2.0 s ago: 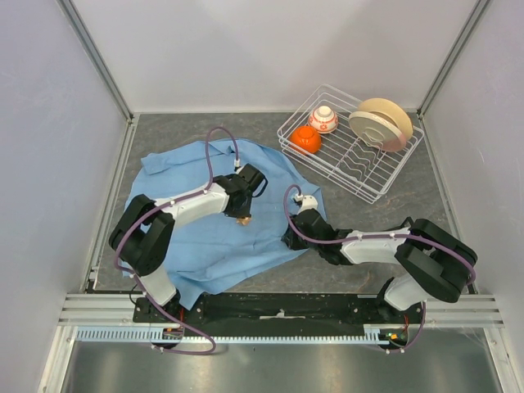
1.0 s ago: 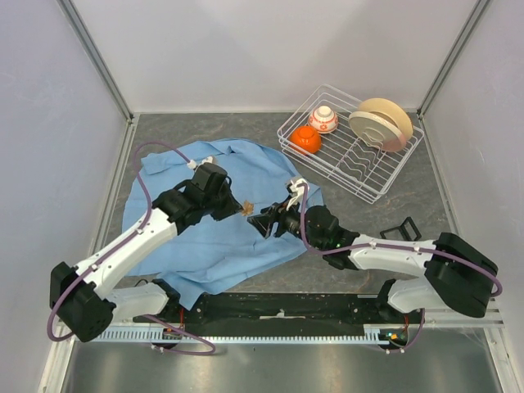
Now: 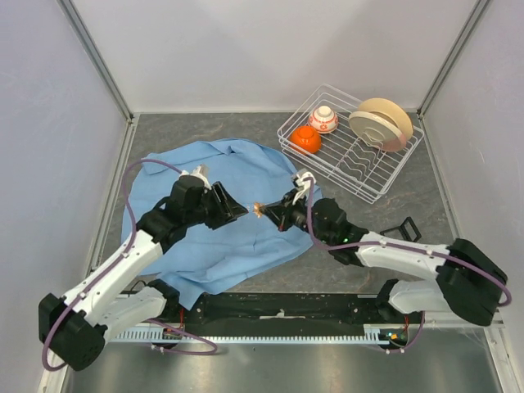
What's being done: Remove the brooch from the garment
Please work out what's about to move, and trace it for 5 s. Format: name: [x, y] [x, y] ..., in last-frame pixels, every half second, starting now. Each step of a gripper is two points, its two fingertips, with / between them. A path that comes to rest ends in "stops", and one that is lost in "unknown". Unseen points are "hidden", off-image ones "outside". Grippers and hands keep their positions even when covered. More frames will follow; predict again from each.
small orange and gold brooch: [258, 210] [261, 221] [263, 233] [264, 240] [266, 241] [265, 239] [265, 236] [267, 233] stops
robot's left gripper: [237, 216]/[246, 210] [250, 219]/[256, 220] [258, 235]/[258, 240] [261, 236]/[261, 238] [260, 231]/[262, 235] [261, 233]/[262, 235] [262, 232]/[262, 232] [264, 227]/[264, 227] stops
robot's right gripper: [262, 207]/[262, 207] [269, 227]/[269, 227] [265, 233]/[265, 233] [266, 236]/[266, 236] [268, 238]/[268, 238] [266, 235]/[266, 235] [266, 234]/[267, 231] [273, 235]/[275, 227] [267, 231]/[268, 227] stops

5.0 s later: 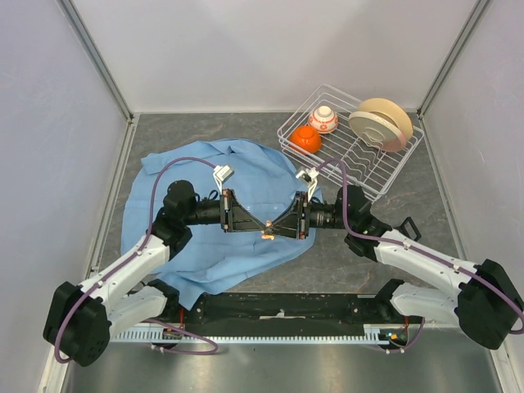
small orange and gold brooch: [268, 230] [267, 229] [266, 227] [268, 226] [269, 229] [269, 229] [268, 225] [249, 202] [244, 202] [241, 205] [238, 203]
robot's left gripper: [265, 226]/[265, 226] [264, 226]/[264, 226] [263, 224]/[263, 224] [265, 224]/[265, 224] [266, 226]/[266, 226] [266, 225]/[266, 225] [265, 222]/[265, 222] [243, 200]/[243, 200] [236, 199]/[236, 199] stops
robot's right gripper: [265, 231]/[265, 229] [263, 230]/[264, 229] [262, 228]/[262, 227] [262, 233]/[266, 226] [269, 228]/[272, 225] [267, 228]/[268, 226] [272, 233]/[278, 227] [274, 204]/[282, 207] [260, 187]/[265, 193] [247, 194]/[252, 202] [241, 198]/[244, 204]

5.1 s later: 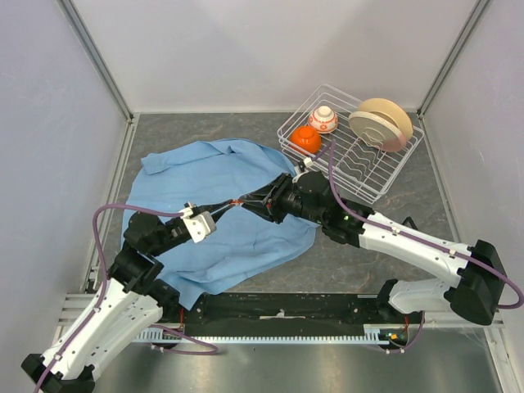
small orange and gold brooch: [237, 202] [237, 202] [251, 212] [306, 216] [370, 215] [387, 226] [392, 233] [395, 234] stops
robot's left gripper: [234, 202]/[234, 202] [234, 204]/[234, 204] [233, 204]/[237, 214] [232, 189]/[240, 203] [246, 192]/[253, 204] [258, 221]/[263, 236] [252, 223]/[259, 237] stops
robot's right gripper: [241, 199]/[244, 204] [241, 201]/[241, 201] [254, 204]/[254, 204] [307, 215]/[307, 215] [376, 209]/[376, 209] [388, 218]/[388, 218] [395, 230]/[395, 230] [398, 230]/[398, 230] [398, 231]/[398, 231] [398, 231]/[399, 232] [398, 228]/[401, 238]

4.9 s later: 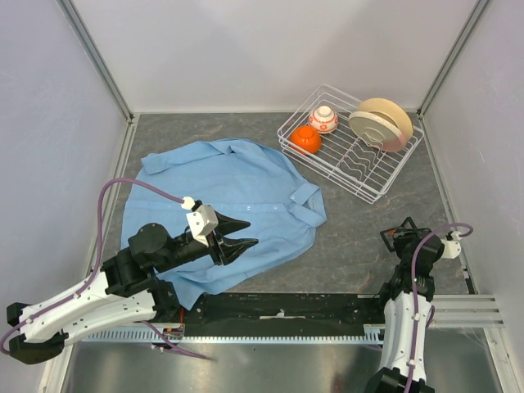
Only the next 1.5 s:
robot's left gripper: [252, 224]/[259, 238] [253, 224]/[260, 238] [247, 215]/[256, 227] [203, 193]/[214, 202]
robot's right gripper: [398, 228]/[401, 236] [407, 223]/[415, 243] [380, 190]/[400, 203] [340, 174]/[370, 172]

